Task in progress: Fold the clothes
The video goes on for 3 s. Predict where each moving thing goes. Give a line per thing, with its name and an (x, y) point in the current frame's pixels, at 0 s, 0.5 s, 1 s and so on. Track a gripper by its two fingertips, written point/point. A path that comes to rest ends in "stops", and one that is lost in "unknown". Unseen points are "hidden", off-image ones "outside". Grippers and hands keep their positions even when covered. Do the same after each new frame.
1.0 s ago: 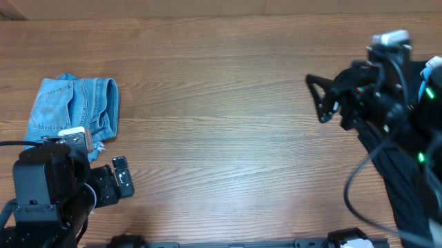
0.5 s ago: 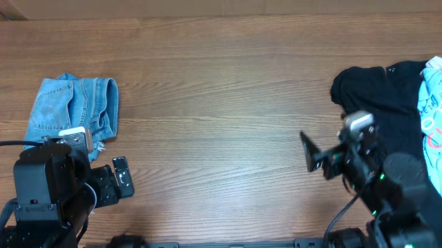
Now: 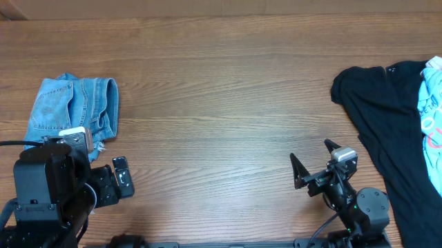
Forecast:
robot's left gripper: (77, 171)/(126, 161) (77, 171)/(126, 161) (77, 171)/(126, 161) (84, 125)/(130, 120) (113, 155)/(152, 154) (128, 150)/(163, 152) (128, 150)/(164, 153)

